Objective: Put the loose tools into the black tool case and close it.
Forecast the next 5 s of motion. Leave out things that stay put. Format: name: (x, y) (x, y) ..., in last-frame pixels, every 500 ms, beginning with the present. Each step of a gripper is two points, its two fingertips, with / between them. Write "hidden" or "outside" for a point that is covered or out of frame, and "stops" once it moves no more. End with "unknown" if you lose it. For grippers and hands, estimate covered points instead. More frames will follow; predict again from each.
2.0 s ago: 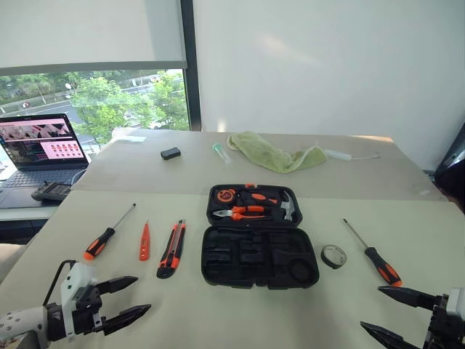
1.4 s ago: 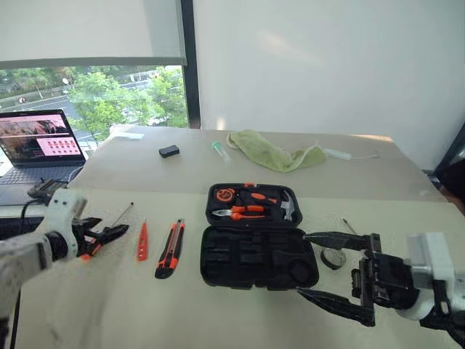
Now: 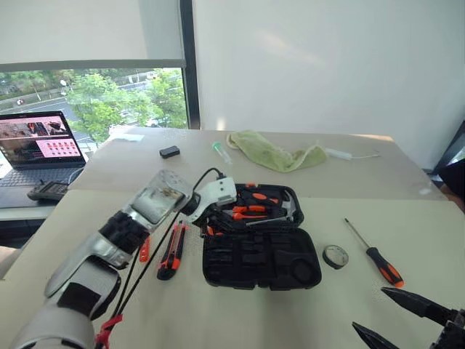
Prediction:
black and orange screwdriver: (243, 225) (246, 235) stops
black and orange screwdriver: (378, 257) (378, 257) (378, 257) (378, 257) (378, 257) (378, 257) (380, 258) (285, 228) (280, 244) (278, 246) (277, 247)
left gripper: (235, 225)/(233, 231) (240, 229)/(239, 235) (249, 221)/(254, 226) (258, 231)/(259, 237) (260, 222)/(266, 228) (246, 237)/(248, 277) (249, 233)/(252, 271) (209, 213)/(220, 246) (169, 244)/(177, 276) (170, 246)/(178, 279) (171, 247)/(182, 278)
right gripper: (381, 289)/(352, 322) (386, 289)/(354, 322) (382, 283)/(350, 318) (381, 273)/(348, 305) (390, 255)/(356, 276) (400, 255)/(369, 264) (389, 262)/(376, 267) (296, 228)/(294, 242) (297, 242)/(292, 249) (296, 244)/(292, 252) (273, 233)/(270, 244)

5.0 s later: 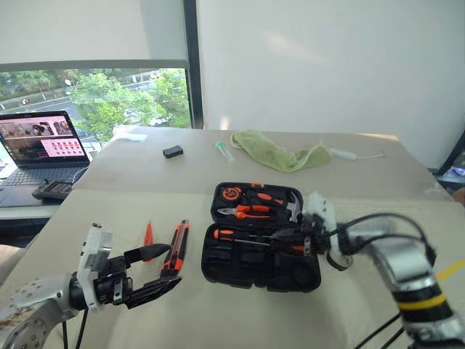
orange voltage tester pen: (145, 242) (145, 242) (145, 242) (145, 242) (145, 242) (172, 243) (210, 246) (240, 249) stops
left gripper: (171, 247)/(182, 278) (164, 236)/(182, 256) (160, 231)/(185, 240) (151, 237)/(168, 242) (142, 244)/(151, 244) (168, 244)/(174, 246) (206, 245)/(207, 250) (237, 246)/(234, 252) (242, 228)/(241, 244) (246, 243)/(245, 257) (239, 242)/(239, 254)
right gripper: (273, 233)/(270, 244) (274, 230)/(269, 243) (281, 228)/(275, 248) (292, 233)/(286, 266) (303, 239)/(297, 285) (319, 249)/(308, 293) (339, 262)/(322, 304) (355, 272)/(333, 312) (353, 268)/(331, 308) (351, 260)/(329, 300) (350, 258)/(329, 298)

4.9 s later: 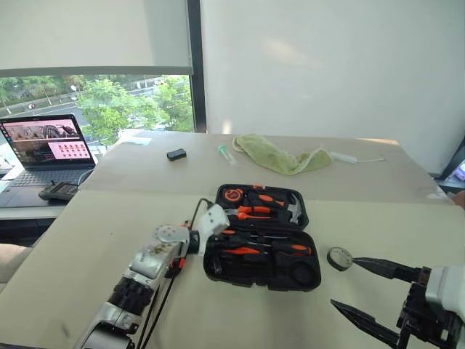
orange and black utility knife: (173, 250) (176, 245) (178, 240) (199, 233) (222, 250) (245, 267) (250, 270) (252, 272) (249, 271) stops
roll of black tape: (337, 257) (337, 257) (337, 257) (337, 257) (337, 257) (337, 257) (337, 257) (337, 257) (337, 257) (341, 259) (319, 267)
left gripper: (246, 242)/(244, 254) (212, 244)/(217, 252) (178, 245)/(189, 249) (191, 232)/(203, 240) (214, 235)/(221, 250) (238, 239)/(238, 260) (251, 257)/(251, 261) (261, 262)/(260, 266) (240, 240)/(242, 274) (229, 239)/(236, 280) (226, 241)/(235, 281)
right gripper: (352, 260)/(330, 300) (344, 251)/(328, 292) (337, 243)/(326, 285) (342, 247)/(329, 289) (350, 252)/(335, 293) (359, 258)/(340, 298) (361, 258)/(341, 298) (367, 256)/(343, 282) (358, 252)/(335, 269) (343, 253)/(332, 265) (322, 259)/(309, 275)

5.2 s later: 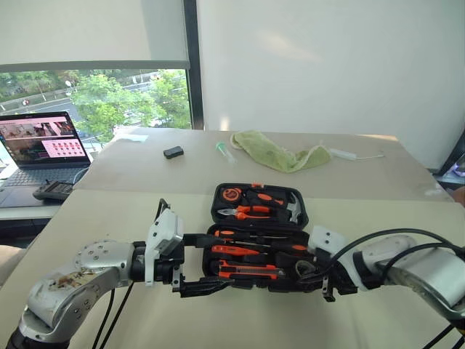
orange voltage tester pen: (239, 250) (239, 250) (237, 251) (234, 252) (231, 254) (232, 256) hidden hidden hidden hidden hidden
roll of black tape: (307, 271) (306, 273) (304, 274) (302, 276) (300, 279) (301, 281) hidden hidden hidden hidden hidden
black tool case: (260, 238) (260, 238) (260, 238) (259, 237) (257, 234) (257, 243) (254, 269) (252, 278) (249, 266) (251, 240) (251, 240)
left gripper: (225, 241)/(235, 281) (212, 225)/(226, 252) (211, 206)/(218, 217) (214, 200)/(214, 205) (210, 197)/(210, 202) (199, 207)/(200, 215) (177, 232)/(181, 247) (184, 233)/(188, 243) (226, 213)/(227, 216) (230, 217)/(231, 225) (234, 241)/(236, 265)
right gripper: (313, 262)/(298, 281) (304, 241)/(293, 255) (297, 217)/(292, 225) (299, 210)/(298, 215) (304, 208)/(304, 212) (318, 224)/(316, 232) (337, 264)/(328, 281) (317, 308)/(313, 316) (284, 298)/(282, 302) (295, 246)/(291, 252) (289, 262)/(275, 277)

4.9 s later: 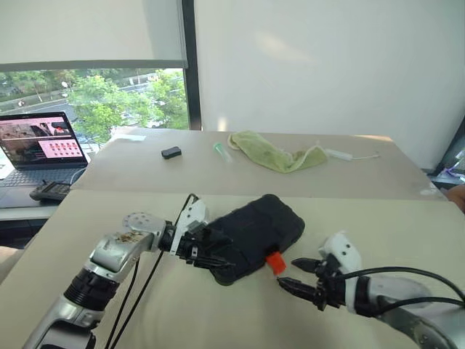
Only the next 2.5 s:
right gripper: (291, 262)/(277, 279) (285, 260)/(270, 270) (279, 254)/(267, 264) (294, 254)/(282, 265) (275, 258)/(272, 262) (275, 254)/(274, 259)

